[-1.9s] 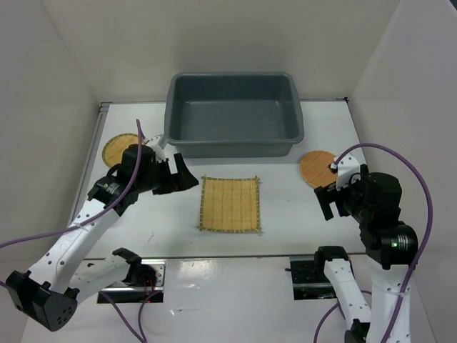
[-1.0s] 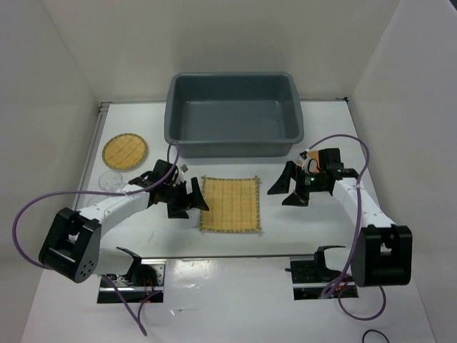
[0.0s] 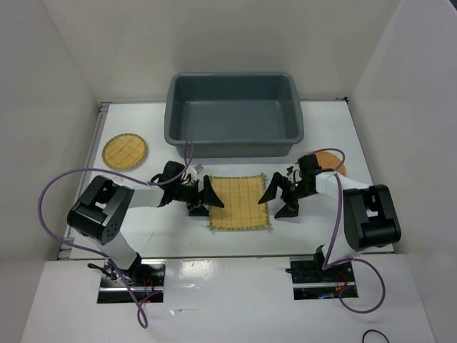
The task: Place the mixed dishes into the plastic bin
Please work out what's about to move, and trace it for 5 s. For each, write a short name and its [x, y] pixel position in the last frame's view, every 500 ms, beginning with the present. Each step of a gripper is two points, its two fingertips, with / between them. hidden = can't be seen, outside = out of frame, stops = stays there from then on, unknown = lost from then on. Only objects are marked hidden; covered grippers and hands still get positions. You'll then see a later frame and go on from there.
square woven bamboo tray: [239, 202] [238, 197] [241, 188] [242, 181] [238, 159] [250, 115] [252, 101] [260, 103] [248, 116] [245, 118] [244, 118]
robot's left gripper: [211, 215]/[223, 206] [217, 218]/[228, 209] [226, 226]/[237, 218] [231, 228]/[243, 221] [225, 206]/[238, 204] [198, 198]/[210, 197] [177, 212]/[184, 209] [172, 212]/[184, 203] [170, 210]/[181, 199] [169, 209]/[181, 198] [167, 202]/[188, 191]
robot's right gripper: [259, 203]/[274, 216] [258, 209]/[263, 214] [259, 203]/[260, 205] [258, 201]/[259, 202] [261, 185]/[262, 185] [271, 132]/[272, 132] [270, 114]/[271, 114] [274, 116]/[275, 116] [258, 118]/[270, 128] [268, 104]/[282, 118] [335, 109]/[357, 111]

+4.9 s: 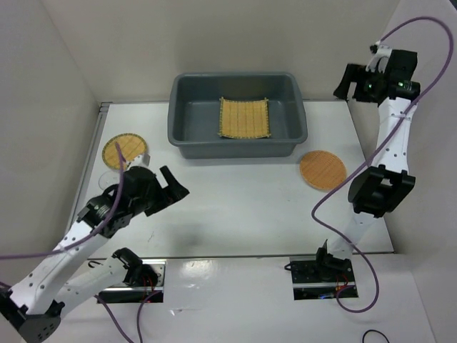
round orange woven plate: [323, 170] [323, 170] [311, 173] [294, 178] [314, 175] [282, 90] [250, 101] [245, 103] [247, 110] stops
robot's left gripper: [166, 202]/[187, 191] [168, 199]/[188, 190] [166, 204]/[185, 193] [167, 206]/[185, 194] [166, 210]/[183, 198] [169, 207]/[187, 195] [162, 210]/[177, 197] [162, 214]/[177, 200] [163, 216]/[177, 201] [155, 200]/[174, 185] [103, 133]/[124, 117]
robot's right gripper: [335, 94]/[357, 97] [335, 168]/[354, 171] [330, 166]/[343, 170] [311, 185]/[311, 185] [331, 182]/[331, 182] [312, 95]/[312, 95] [266, 106]/[267, 106] [253, 111]/[253, 111] [259, 112]/[265, 112] [260, 121]/[274, 122] [275, 88]/[296, 81]

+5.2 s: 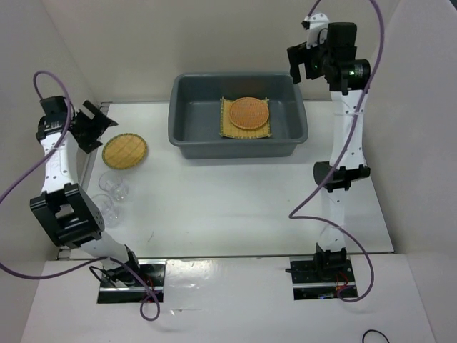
round yellow bamboo plate: [125, 151] [125, 151] [125, 151] [129, 149] [141, 146] [151, 141] [154, 139] [143, 78] [184, 46] [239, 83] [249, 95]
robot's left gripper: [102, 142]/[116, 123] [98, 145]/[105, 128] [101, 162]/[110, 146] [104, 161]/[114, 146] [128, 152]/[133, 137] [147, 152]/[148, 143] [150, 149]/[150, 149] [111, 97]/[111, 97] [207, 69]/[207, 69] [232, 90]/[232, 89] [244, 111]/[244, 111]
robot's right gripper: [292, 73]/[317, 63] [298, 83]/[324, 73] [293, 104]/[318, 93] [301, 103]/[327, 91] [301, 104]/[327, 92] [301, 104]/[327, 92] [302, 103]/[328, 91] [302, 101]/[329, 89] [307, 98]/[336, 85] [310, 100]/[340, 87] [310, 100]/[340, 88]

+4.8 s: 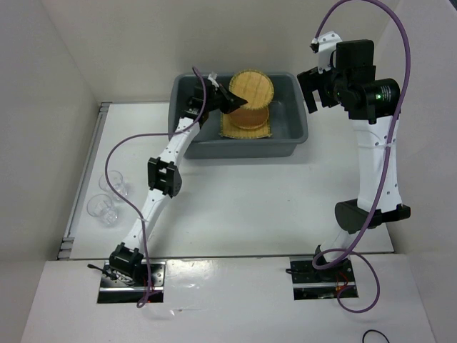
round yellow bamboo plate: [251, 89] [247, 100] [246, 108] [243, 112] stops
clear plastic cup: [114, 185] [114, 185] [114, 185] [114, 185] [114, 185] [114, 185] [113, 186] [107, 182] [104, 181] [109, 176] [123, 154]
robot's left gripper: [245, 101]/[245, 101] [243, 110]/[243, 109] [240, 118]/[243, 107] [233, 119]/[241, 100] [201, 101]/[220, 89] [114, 166]/[134, 149] [118, 184]/[137, 168] [121, 184]/[138, 170] [108, 162]/[127, 148] [111, 177]/[128, 166] [127, 153]/[127, 153]
robot's right gripper: [310, 100]/[340, 87] [310, 100]/[340, 88] [310, 101]/[339, 89] [308, 99]/[338, 86] [305, 98]/[334, 86] [296, 99]/[324, 86] [298, 105]/[326, 92] [303, 108]/[331, 95] stops

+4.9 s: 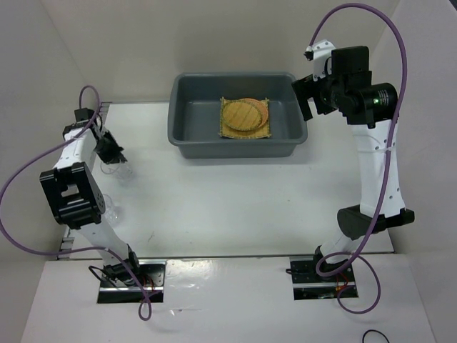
clear plastic cup: [116, 167] [168, 66] [192, 113] [200, 131] stops
clear plastic cup: [103, 209] hidden [103, 209] [103, 209] [103, 209] [103, 209] [103, 209] [108, 203] [130, 143] [164, 72] [192, 109]
robot's left gripper: [125, 160]/[125, 160] [172, 59]/[172, 59] [209, 128]/[209, 128] [196, 132]/[216, 130] [126, 100]/[152, 86] [100, 185]/[121, 169] [104, 197]/[124, 182] [117, 193]/[118, 192] [109, 121]/[109, 121] [173, 62]/[173, 62] [201, 108]/[201, 108]

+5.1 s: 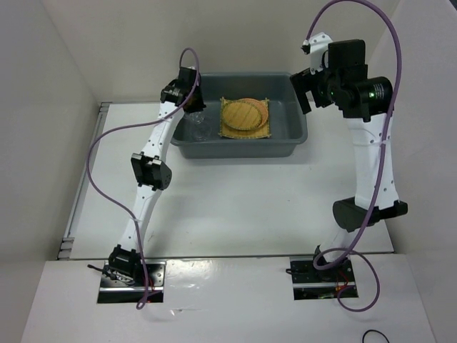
square woven bamboo tray: [244, 118] [244, 118] [244, 118] [244, 118] [244, 118] [244, 118] [237, 124] [231, 129] [236, 136] [241, 147] [242, 149]
round orange woven plate: [248, 114] [248, 114] [248, 114] [248, 114] [248, 114] [248, 114] [241, 120] [234, 124] [238, 132] [244, 142] [246, 144]
round yellow bamboo plate: [241, 115] [241, 115] [241, 115] [241, 115] [241, 115] [241, 115] [234, 121] [228, 126] [232, 133] [237, 144] [239, 146]
clear plastic cup: [201, 131] [201, 131] [201, 131] [201, 131] [201, 131] [201, 131] [194, 144] [189, 153] [190, 157] [192, 167] [193, 169]
clear plastic cup: [194, 113] [197, 114] [197, 114] [197, 114] [197, 115] [197, 117] [191, 129] [186, 139] [187, 142] [190, 145] [190, 146]
grey plastic bin: [238, 114] [238, 114] [238, 114] [238, 114] [238, 114] [237, 115] [230, 122] [224, 128] [228, 135] [231, 145] [231, 147]
robot's left gripper: [201, 109]/[201, 109] [192, 113]/[208, 110] [130, 89]/[149, 75] [173, 88]/[173, 88] [184, 127]/[184, 127] [188, 128]/[188, 128] [182, 155]/[182, 155] [180, 168]/[180, 168] [181, 169]/[181, 169] [182, 182]/[182, 182] [167, 144]/[187, 140]
robot's right gripper: [303, 101]/[332, 88] [299, 101]/[326, 88] [320, 105]/[320, 105] [290, 119]/[290, 119] [277, 137]/[277, 137] [278, 142]/[278, 142] [286, 163]/[286, 163] [286, 135]/[286, 135] [280, 152]/[280, 152] [290, 179]/[290, 179] [239, 141]/[239, 141]

